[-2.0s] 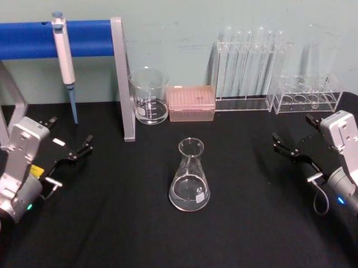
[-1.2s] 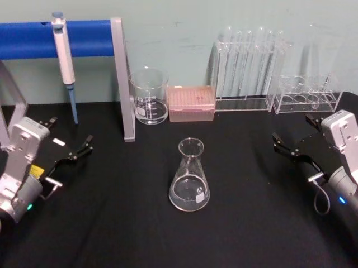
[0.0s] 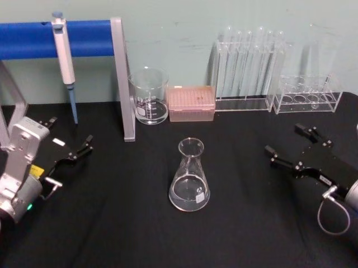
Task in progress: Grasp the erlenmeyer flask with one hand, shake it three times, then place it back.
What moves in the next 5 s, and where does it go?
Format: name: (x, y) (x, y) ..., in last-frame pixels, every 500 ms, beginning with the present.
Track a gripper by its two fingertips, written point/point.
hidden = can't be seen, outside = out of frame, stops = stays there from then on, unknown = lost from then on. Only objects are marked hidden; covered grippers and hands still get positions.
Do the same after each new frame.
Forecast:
robot's right gripper: (269, 151)/(298, 129) (246, 168)/(270, 142) (225, 178)/(244, 151) (208, 178)/(225, 150) (194, 173)/(210, 146) (187, 170)/(203, 143) (183, 169)/(199, 142) (180, 169)/(196, 142) (180, 169)/(196, 142) (181, 169)/(196, 142) (182, 165)/(194, 145)

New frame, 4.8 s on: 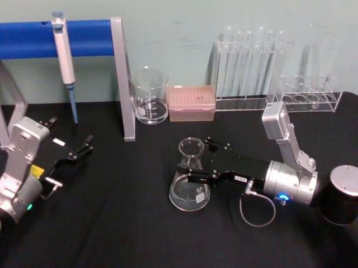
glass erlenmeyer flask: (190, 178) (190, 178) (190, 178) (194, 166) (207, 141) (222, 121) (238, 100) (191, 116) (175, 122) (216, 108) (215, 108)
robot's right gripper: (181, 167)/(195, 143) (184, 161)/(192, 148) (184, 161)/(192, 148) (185, 155)/(193, 143) (213, 103)/(226, 93) (241, 74)/(256, 67) (236, 79)/(251, 71) (185, 97)/(197, 85) (165, 106)/(177, 93) (213, 86)/(227, 76) (253, 78)/(268, 71)

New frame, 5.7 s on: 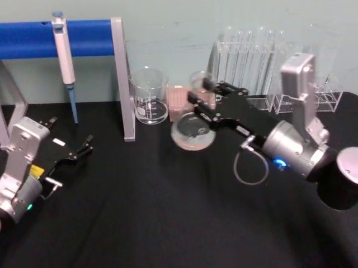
glass erlenmeyer flask: (196, 114) (175, 120) (191, 114) (238, 103) (250, 104) (215, 116) (186, 126) (179, 129) (181, 131) (182, 134) (183, 144)
robot's right gripper: (191, 96)/(204, 85) (165, 104)/(177, 91) (188, 93)/(200, 82) (243, 82)/(257, 74) (251, 83)/(265, 75) (211, 94)/(224, 85) (180, 108)/(192, 96) (174, 110)/(185, 98) (176, 111)/(188, 100) (177, 116)/(188, 104) (178, 125)/(188, 114)

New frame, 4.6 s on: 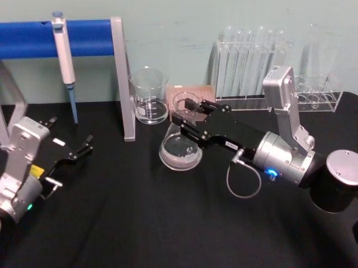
glass erlenmeyer flask: (182, 135) (184, 146) (187, 159) (186, 164) (184, 166) (184, 169) (183, 171) stops
robot's right gripper: (177, 116)/(188, 105) (178, 128)/(189, 117) (181, 141)/(191, 129) (180, 145)/(190, 134) (178, 149)/(187, 137) (177, 151)/(187, 139) (177, 153)/(186, 141) stops

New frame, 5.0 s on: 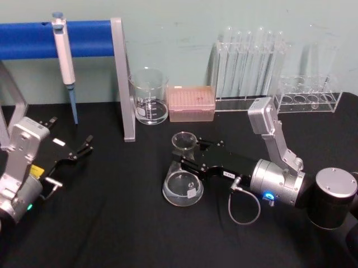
robot's right gripper: (177, 155)/(186, 144) (175, 159)/(189, 143) (172, 162)/(192, 139) (173, 162)/(193, 139) (179, 172)/(198, 148) (209, 185)/(228, 163) (237, 143)/(262, 128) (233, 116)/(263, 103) (235, 134)/(265, 122) (237, 141)/(266, 130) (236, 141)/(266, 130)

